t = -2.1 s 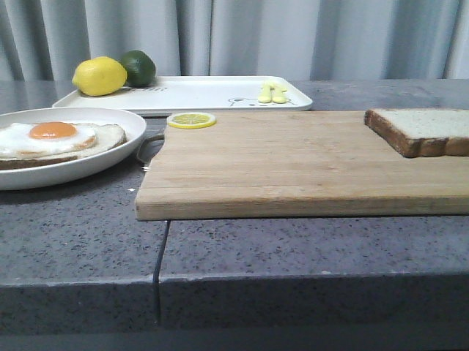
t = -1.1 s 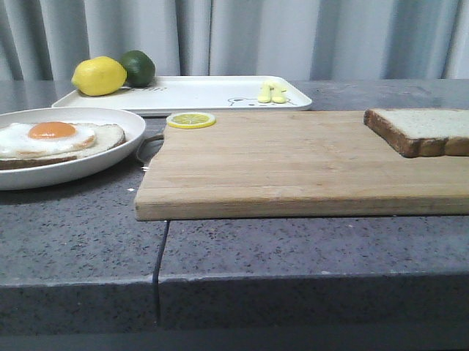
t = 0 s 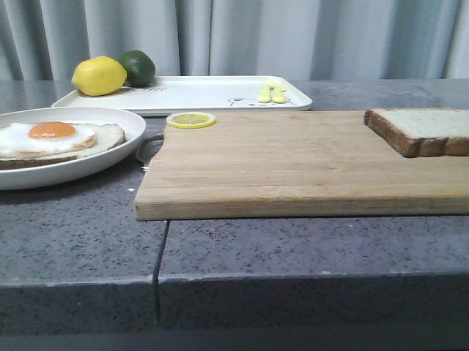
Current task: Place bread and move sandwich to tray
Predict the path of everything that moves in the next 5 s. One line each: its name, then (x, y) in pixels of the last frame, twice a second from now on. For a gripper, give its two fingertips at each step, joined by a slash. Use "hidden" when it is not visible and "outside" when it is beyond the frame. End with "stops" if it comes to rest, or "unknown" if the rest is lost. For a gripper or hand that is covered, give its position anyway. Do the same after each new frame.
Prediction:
bread slice with brown crust: (431, 132) (430, 131) (428, 131) (427, 131) (361, 80) (295, 29) (186, 31) (75, 59) (47, 107) (49, 110) (51, 114)
robot's right gripper: outside outside outside outside outside outside outside (122, 25)/(130, 37) (87, 82)/(96, 93) (93, 90)/(102, 101) (89, 82)/(116, 110)

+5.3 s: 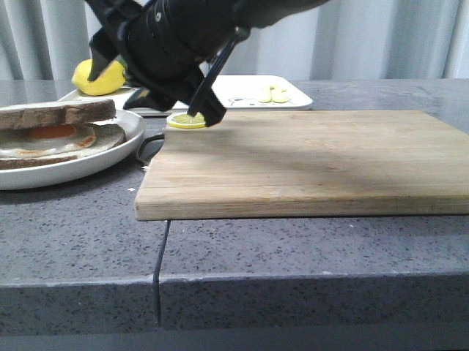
robot's right gripper: (94, 79)/(121, 107) outside outside outside outside outside stops

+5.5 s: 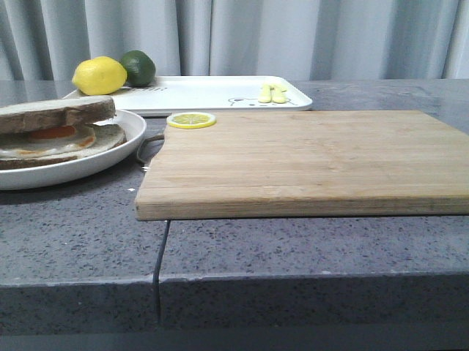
bread slice with brown crust: (51, 115) (52, 115) (52, 115) (48, 115) (51, 115) (52, 90) (57, 41) (95, 17) (147, 22) (172, 57) (177, 63)
round white plate: (51, 148) (51, 148) (51, 148) (46, 149) (46, 150) (50, 127) (61, 78) (95, 46) (145, 46) (169, 79) (174, 84)
fried egg: (45, 139) (45, 139) (45, 139) (40, 140) (40, 142) (43, 116) (55, 69) (94, 38) (147, 38) (171, 71) (174, 77)
bread slice with brown crust: (53, 148) (53, 148) (53, 148) (48, 148) (47, 150) (50, 127) (61, 79) (97, 47) (147, 45) (172, 79) (176, 84)
robot's left gripper: outside outside outside outside outside outside outside (12, 35)/(13, 34) (93, 42)/(94, 42) (126, 79)/(126, 79) (131, 92)/(132, 91)

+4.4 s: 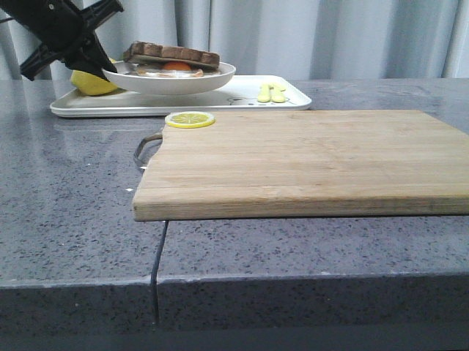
bread slice with brown crust: (171, 56) (176, 62) (180, 68) (180, 69) stops
round white plate: (169, 78) (173, 83) (177, 88) (177, 89) stops
fried egg: (170, 70) (174, 76) (177, 82) (177, 83) stops
bread slice with brown crust: (171, 78) (175, 83) (179, 88) (179, 89) stops
robot's left gripper: (120, 78)/(121, 77) (131, 90)/(132, 90) (131, 91)/(132, 90) (131, 92)/(132, 92) (131, 97)/(132, 97) (132, 99)/(133, 98) (127, 104)/(142, 92) (115, 105)/(131, 92) (96, 62)/(113, 48) outside outside

